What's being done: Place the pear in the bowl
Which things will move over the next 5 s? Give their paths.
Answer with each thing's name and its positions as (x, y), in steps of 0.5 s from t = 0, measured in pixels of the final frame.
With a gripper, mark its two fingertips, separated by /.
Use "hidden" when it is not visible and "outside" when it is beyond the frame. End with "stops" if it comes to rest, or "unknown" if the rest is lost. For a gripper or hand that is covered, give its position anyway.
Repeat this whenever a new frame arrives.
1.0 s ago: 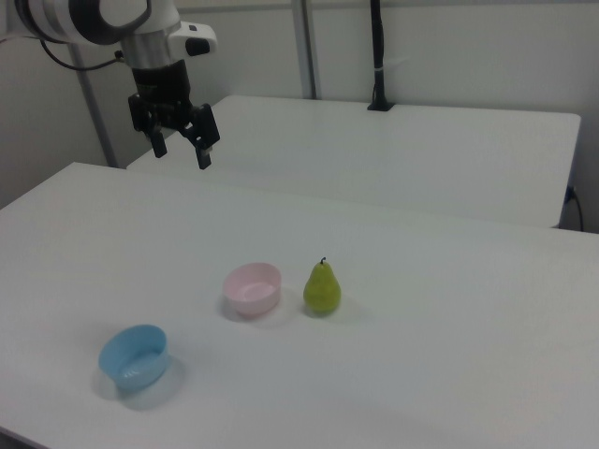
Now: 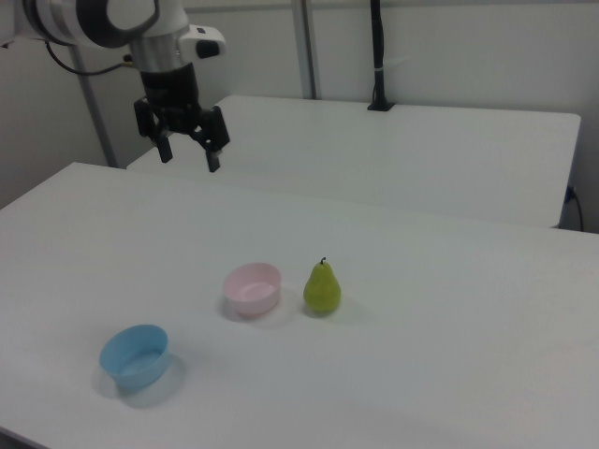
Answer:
green pear: (322, 289) (322, 289) (322, 289) (322, 289) (326, 290) (321, 269) (292, 234) (251, 198) (240, 231) (243, 255) (247, 279)
gripper: (214, 170)/(171, 162) (279, 193)/(229, 190) (328, 239)/(283, 237) (346, 275)/(302, 274) (341, 291)/(314, 291) (341, 283)/(313, 283) (312, 226)/(284, 226) (265, 200)/(238, 200) (251, 232)/(226, 231) (255, 261)/(230, 260) (259, 279)/(235, 277)

